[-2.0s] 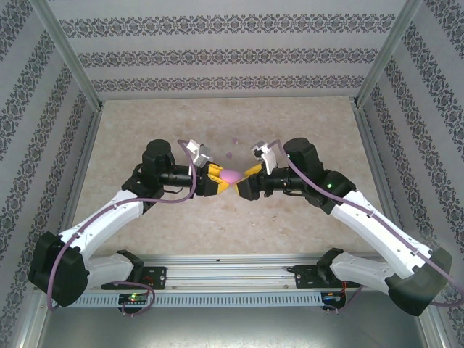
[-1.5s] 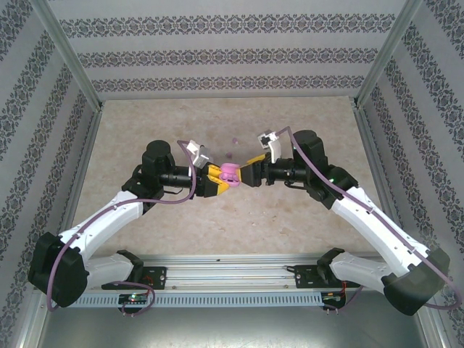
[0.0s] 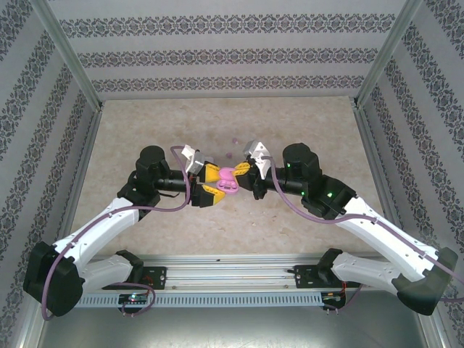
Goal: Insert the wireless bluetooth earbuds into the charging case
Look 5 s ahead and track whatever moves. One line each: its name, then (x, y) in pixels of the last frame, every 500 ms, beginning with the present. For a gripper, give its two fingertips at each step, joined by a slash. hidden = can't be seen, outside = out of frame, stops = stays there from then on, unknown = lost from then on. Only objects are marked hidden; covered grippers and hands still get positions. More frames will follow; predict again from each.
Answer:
robot's right gripper: (232, 173)/(233, 172) (231, 175)/(232, 174) (231, 175)/(232, 173) (229, 179)/(233, 172) (230, 182)/(237, 171) (229, 179)/(231, 176) (228, 182)/(231, 176) (227, 182)/(229, 176) (226, 179)/(227, 176) (228, 175)/(229, 173) (228, 171)/(228, 169)

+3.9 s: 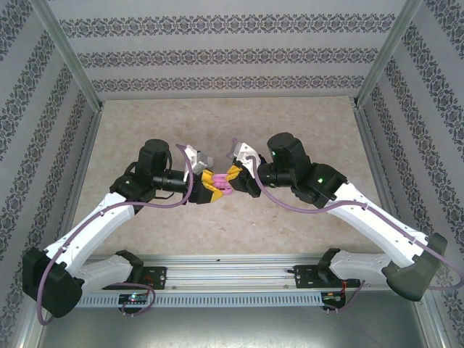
pink charging case: (223, 184) (222, 181) (221, 178) (222, 179) (222, 179) (222, 178) (220, 174) (216, 179) (212, 181) stops
robot's left gripper: (222, 184)/(222, 193) (222, 183)/(222, 196) (222, 176)/(221, 199) (222, 180)/(222, 192) (222, 182)/(222, 192) (222, 181)/(222, 190) (220, 178)/(221, 186) (215, 184)/(217, 191) (211, 185)/(214, 192) stops
robot's right gripper: (226, 178)/(227, 175) (228, 177)/(229, 175) (228, 171)/(228, 169) (227, 171)/(228, 170) (226, 173)/(229, 167) (224, 177)/(231, 163) (227, 165)/(238, 151) (239, 145)/(252, 142) (232, 152)/(241, 155) (229, 151)/(236, 156) (227, 149)/(233, 154)

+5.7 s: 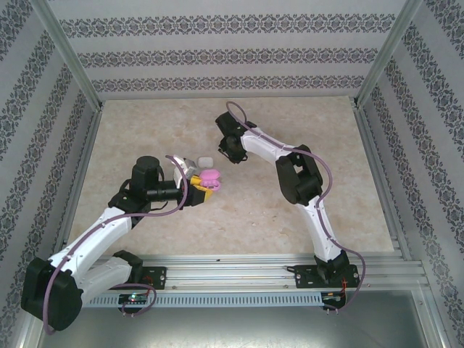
pink charging case: (210, 180) (209, 179) (209, 179) (209, 179) (209, 179) (209, 179) (209, 179) (209, 179) (212, 179) (223, 181) (224, 181)
pink earbud: hidden hidden hidden hidden (233, 154) (233, 154) (234, 154) (239, 158) (252, 162) hidden hidden
robot's left gripper: (208, 184)/(211, 191) (207, 184)/(210, 190) (206, 183)/(209, 190) (206, 183)/(209, 190) (206, 183)/(209, 190) (206, 183)/(209, 190) (206, 183)/(209, 190) (206, 183)/(209, 190) (210, 181)/(213, 188) (223, 184)/(226, 191) (225, 184)/(227, 191)
robot's right gripper: (226, 153)/(232, 158) (227, 155)/(232, 159) (235, 157)/(240, 160) (233, 154)/(239, 156) (235, 146)/(241, 148) (233, 153)/(239, 154) (233, 153)/(238, 154) (239, 156)/(241, 156) (256, 165)/(257, 165) (243, 182)/(244, 181) (228, 181)/(230, 180)

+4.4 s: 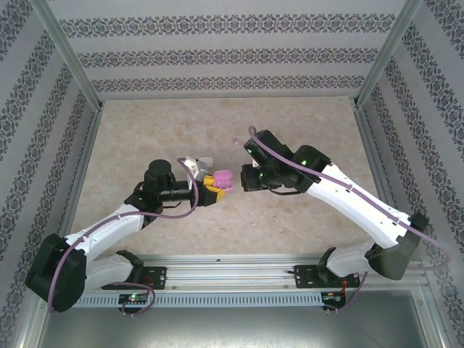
robot's right gripper: (246, 180)/(247, 180) (230, 180)/(231, 180) (226, 182)/(227, 182) (224, 182)/(225, 182) (220, 182)/(227, 182) stops

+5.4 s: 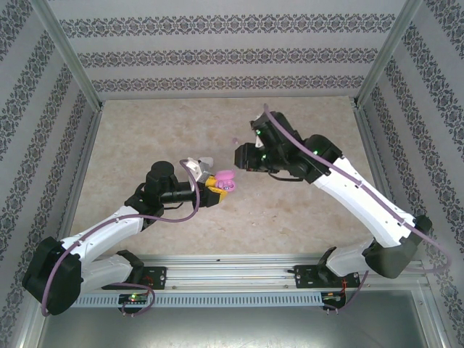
pink earbud: (235, 141) hidden (235, 141) (235, 141) (235, 141) (236, 147) (236, 163) hidden (235, 167) stops
robot's right gripper: (238, 159)/(247, 160) (238, 142)/(248, 141) (227, 133)/(235, 132) (233, 132)/(241, 132) (233, 136)/(239, 136) (237, 142)/(240, 142) (242, 171)/(245, 170) (240, 171)/(246, 171) (230, 160)/(236, 160) (233, 164)/(239, 163) (233, 167)/(239, 166)

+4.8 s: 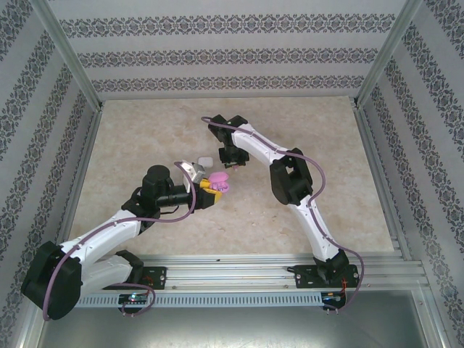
pink earbud: (235, 167) (235, 167) (235, 167) (244, 184) (253, 201) (256, 209) (255, 209) (255, 209) (254, 208) hidden hidden
robot's right gripper: (233, 166)/(239, 165) (234, 167)/(239, 166) (235, 167)/(239, 167) (251, 196)/(255, 195) (251, 209)/(259, 207) (251, 205)/(259, 203) (251, 207)/(257, 205) (251, 207)/(256, 206) (252, 207)/(257, 206) (252, 208)/(257, 207) (258, 188)/(260, 188)

